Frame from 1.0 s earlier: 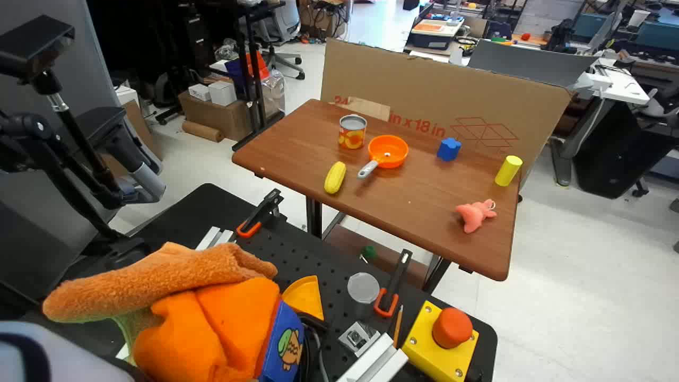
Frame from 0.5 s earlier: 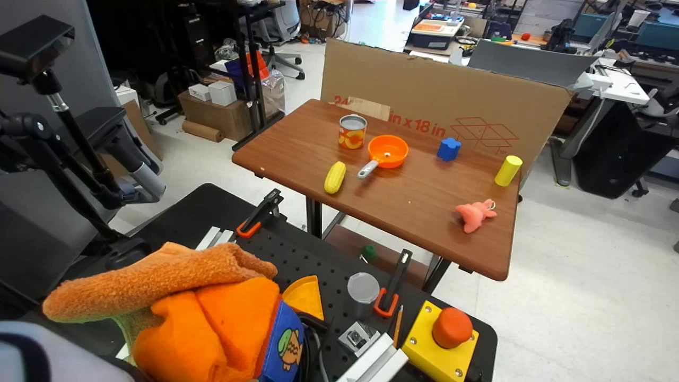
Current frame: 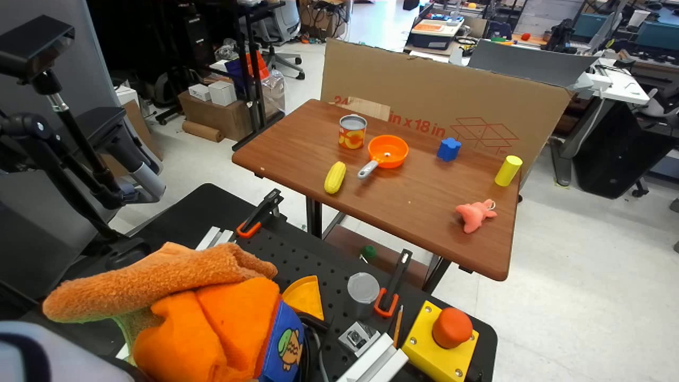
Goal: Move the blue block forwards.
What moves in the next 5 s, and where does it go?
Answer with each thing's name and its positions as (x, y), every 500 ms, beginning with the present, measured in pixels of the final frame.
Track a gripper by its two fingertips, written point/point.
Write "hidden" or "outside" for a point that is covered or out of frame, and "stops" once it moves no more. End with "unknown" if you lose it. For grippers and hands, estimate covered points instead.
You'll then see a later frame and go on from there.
blue block: (449, 150) (449, 150) (449, 150) (449, 150) (449, 150) (449, 150) (449, 150) (447, 150) (443, 149) (431, 135) (416, 115)
gripper: (411, 7)/outside (411, 7)/outside (412, 12)/outside (466, 14)/(396, 9) (501, 46)/(449, 36) (484, 112)/(443, 96) (472, 127)/(439, 109) (462, 145)/(433, 127) (455, 156)/(430, 137) (447, 148)/(437, 139) (431, 113)/(427, 109)

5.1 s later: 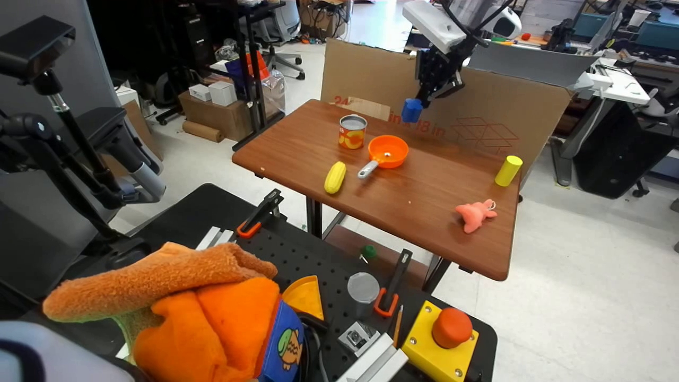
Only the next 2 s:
blue block: (412, 110) (390, 156) (411, 201) (412, 211) (414, 220)
gripper: (423, 109)/(419, 104) (402, 156)/(396, 152) (423, 195)/(416, 191) (437, 213)/(422, 205) (409, 182)/(372, 166)

